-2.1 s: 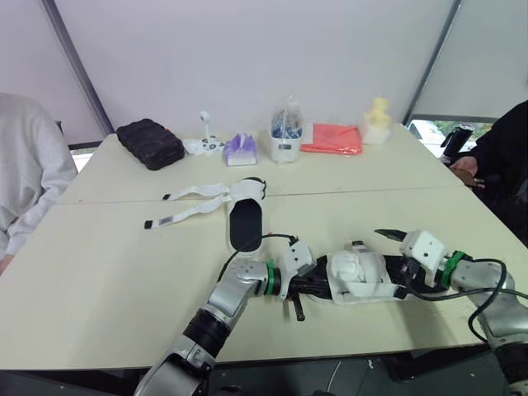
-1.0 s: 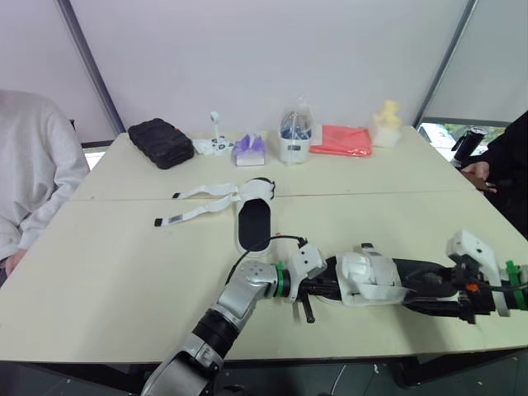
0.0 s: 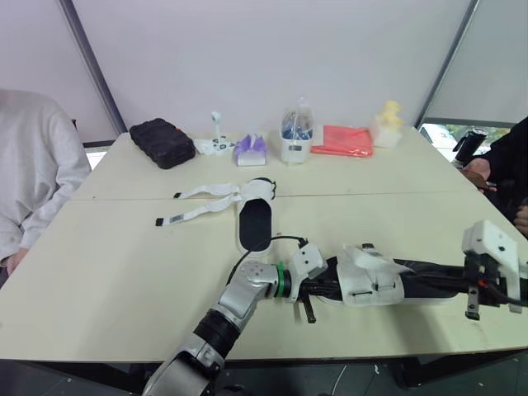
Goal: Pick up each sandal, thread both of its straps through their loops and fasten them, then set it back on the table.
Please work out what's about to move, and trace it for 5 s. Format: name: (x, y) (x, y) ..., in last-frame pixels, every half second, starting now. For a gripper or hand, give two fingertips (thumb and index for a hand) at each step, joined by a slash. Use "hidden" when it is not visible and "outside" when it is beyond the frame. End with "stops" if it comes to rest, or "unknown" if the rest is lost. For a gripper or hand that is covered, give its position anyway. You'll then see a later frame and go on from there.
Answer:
white sandal with black insole: (385, 280) (388, 281) (391, 284) (396, 286) (397, 286) (397, 286) (398, 287) (396, 286) stops
white sandal with black insole: (251, 213) (254, 214) (256, 214) (259, 213) (260, 213) (261, 213) (262, 213) (259, 212) stops
left gripper: (351, 286)/(351, 290) (353, 288)/(353, 292) (356, 292)/(356, 296) (360, 294)/(359, 298) (361, 293)/(360, 297) (361, 293)/(360, 297) (362, 293)/(361, 297) (360, 293)/(359, 297) stops
right gripper: (399, 271)/(399, 276) (405, 256)/(404, 254) (413, 348)/(412, 311) (408, 289)/(405, 310) (385, 277)/(383, 314) (372, 313)/(377, 356) (395, 299)/(389, 333) (377, 318)/(372, 328) (376, 327)/(369, 335) (365, 319)/(355, 329) (358, 316)/(354, 321)
person's hand on the left: (12, 262)/(10, 276) (14, 260)/(12, 273) (16, 258)/(14, 272) (20, 254)/(17, 268) (21, 253)/(18, 267) (21, 253)/(18, 267) (31, 247)/(21, 263) (20, 252)/(17, 265) (17, 254)/(15, 267) stops
person's hand with phone on the right: (464, 169)/(473, 180) (466, 173)/(475, 183) (470, 175)/(479, 184) (477, 176)/(487, 185) (477, 176)/(487, 186) (478, 176)/(488, 186) (478, 177)/(488, 187) (476, 174)/(486, 185) stops
person's other hand on the right: (519, 209)/(515, 221) (515, 222)/(520, 231) (517, 217)/(516, 225) outside outside outside outside outside (522, 206)/(519, 215) outside outside

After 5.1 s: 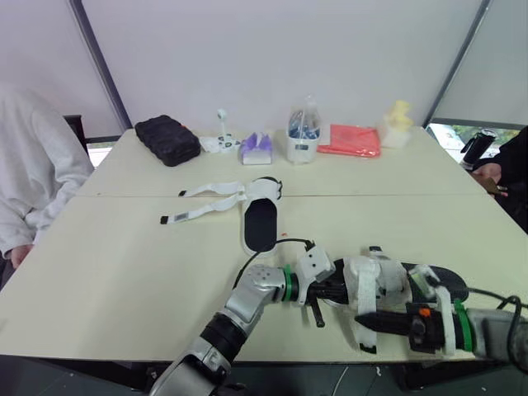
right gripper: (357, 316)/(354, 319) (350, 262)/(347, 263) (353, 268)/(351, 270) (356, 274)/(355, 276) (360, 281)/(359, 284) (360, 292)/(360, 295) (351, 287)/(351, 290) (351, 264)/(350, 267) (349, 266)/(348, 269) (353, 267)/(352, 271) (364, 266)/(363, 275)
person's hand on the left: (16, 255)/(15, 268) (15, 253)/(12, 267) (15, 253)/(12, 267) (15, 253)/(12, 267) (15, 253)/(12, 267) (13, 255)/(11, 269) (9, 258)/(7, 271) stops
person's hand with phone on the right: (473, 172)/(483, 183) (472, 174)/(482, 184) (472, 174)/(482, 184) (472, 174)/(482, 184) (472, 174)/(482, 184) (470, 174)/(480, 184) (465, 173)/(475, 183) stops
person's other hand on the right: outside outside outside outside outside (517, 208)/(512, 217) (507, 213)/(506, 220) stops

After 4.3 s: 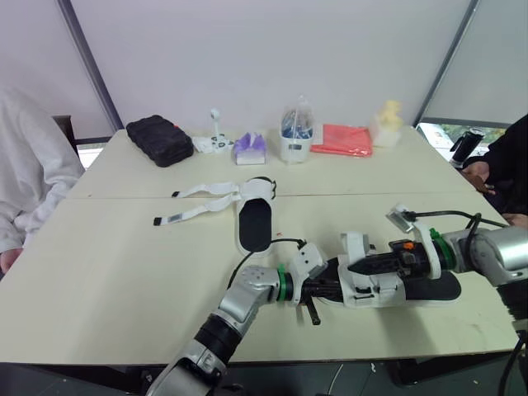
white sandal with black insole: (387, 280) (387, 280) (388, 280) (388, 280) (388, 280) (389, 280) (389, 280) (391, 285) (393, 289) stops
right gripper: (348, 267)/(347, 270) (360, 267)/(358, 273) (371, 266)/(369, 277) (380, 270)/(377, 284) (378, 292)/(372, 304) (371, 303)/(366, 312) (361, 309)/(359, 313) (354, 292)/(351, 296) (346, 276)/(344, 279) (358, 257)/(356, 254) (365, 214)/(355, 224)

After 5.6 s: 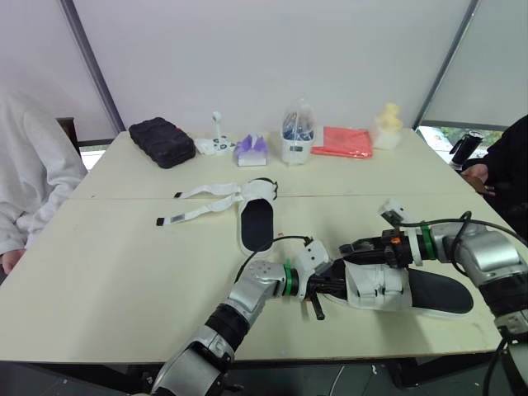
white sandal with black insole: (396, 285) (394, 280) (390, 278) (386, 276) (381, 275) (376, 276) (373, 277) (368, 274) (365, 254) (375, 205) (376, 209)
white sandal with black insole: (252, 214) (251, 213) (250, 213) (246, 213) (242, 212) (243, 211) (242, 211) (241, 211) (239, 211) (235, 211) (230, 212)
left gripper: (357, 286)/(357, 290) (357, 284)/(357, 288) (356, 282)/(356, 286) (343, 272)/(343, 276) (309, 252)/(309, 255) (286, 249)/(286, 252) (285, 257)/(286, 261) (287, 260)/(287, 264) (284, 260)/(285, 263) (285, 257)/(286, 260) (278, 250)/(279, 253)
right gripper: (340, 248)/(343, 258) (346, 233)/(346, 238) (351, 236)/(350, 239) (382, 237)/(375, 241) (398, 254)/(393, 260) (392, 275)/(390, 280) (389, 275)/(393, 283) (367, 267)/(366, 265) (352, 240)/(349, 235) (372, 186)/(372, 177) (369, 192)/(372, 182)
person's hand with phone on the right: (461, 174)/(471, 184) (459, 172)/(469, 182) (457, 171)/(466, 181) (451, 167)/(461, 177) (449, 162)/(459, 171) (452, 161)/(461, 170) (451, 161)/(461, 170) (448, 160)/(458, 169) (446, 159)/(455, 168) (440, 155)/(449, 165) (433, 153)/(443, 163)

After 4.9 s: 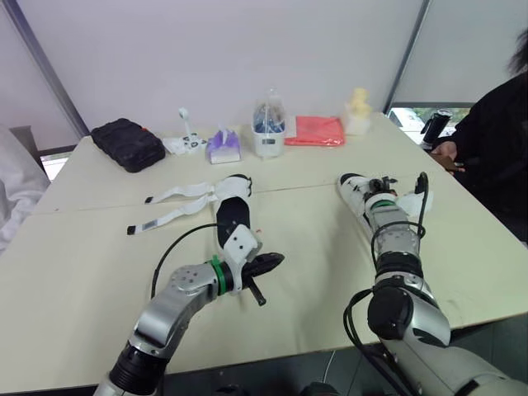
white sandal with black insole: (230, 212) (231, 212) (232, 213) (236, 212) (241, 213) (249, 224) (268, 265) (270, 270) stops
left gripper: (283, 255)/(284, 258) (258, 229)/(261, 231) (221, 183)/(238, 199) (235, 172)/(243, 190) (254, 182)/(257, 193) (275, 204)/(273, 209) (298, 257)/(294, 262) (296, 257)/(290, 268) (273, 248)/(260, 270) (196, 185)/(216, 205) (208, 202)/(217, 212)
right gripper: (370, 189)/(372, 180) (369, 202)/(372, 192) (318, 227)/(314, 221) (332, 212)/(310, 207) (351, 212)/(329, 210) (367, 214)/(344, 213) (368, 219)/(347, 221) (361, 228)/(340, 233) (351, 236)/(332, 248) (339, 258)/(335, 268) (323, 272)/(322, 278)
person's hand with phone on the right: (432, 153)/(442, 163) (434, 153)/(444, 163) (433, 154)/(443, 163) (442, 156)/(451, 166) stops
person's other hand on the right: outside outside (491, 172)/(483, 177) (488, 186)/(483, 192) (488, 187)/(483, 193) (488, 187)/(483, 193) (487, 186)/(481, 192) (485, 186)/(479, 192) (495, 171)/(488, 177) (516, 148)/(506, 153) (521, 145)/(511, 151)

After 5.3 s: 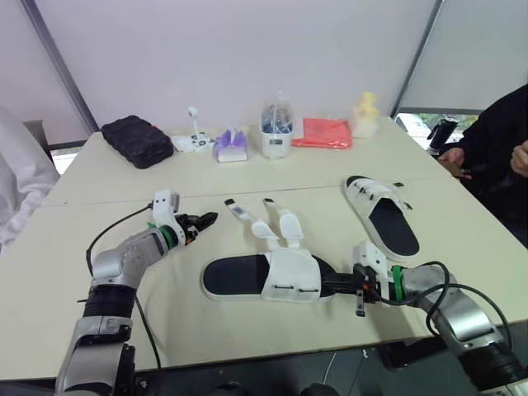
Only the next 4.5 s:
left gripper: (215, 213)/(218, 216) (250, 215)/(244, 219) (249, 206)/(244, 214) (261, 223)/(257, 229) (273, 241)/(269, 245) (280, 256)/(274, 259) (256, 247)/(256, 258) (229, 246)/(242, 272) (247, 286)/(257, 313) (260, 290)/(269, 316)
right gripper: (314, 280)/(314, 284) (307, 280)/(307, 284) (301, 278)/(301, 282) (303, 275)/(303, 279) (304, 271)/(304, 275) stops
person's hand with phone on the right: (439, 158)/(448, 167) (435, 158)/(444, 167) (427, 157)/(437, 166) (430, 158)/(439, 167) (432, 159)/(442, 168) stops
person's other hand on the right: (523, 143)/(514, 150) outside outside outside outside outside outside outside (503, 163)/(493, 175) (480, 184)/(475, 191)

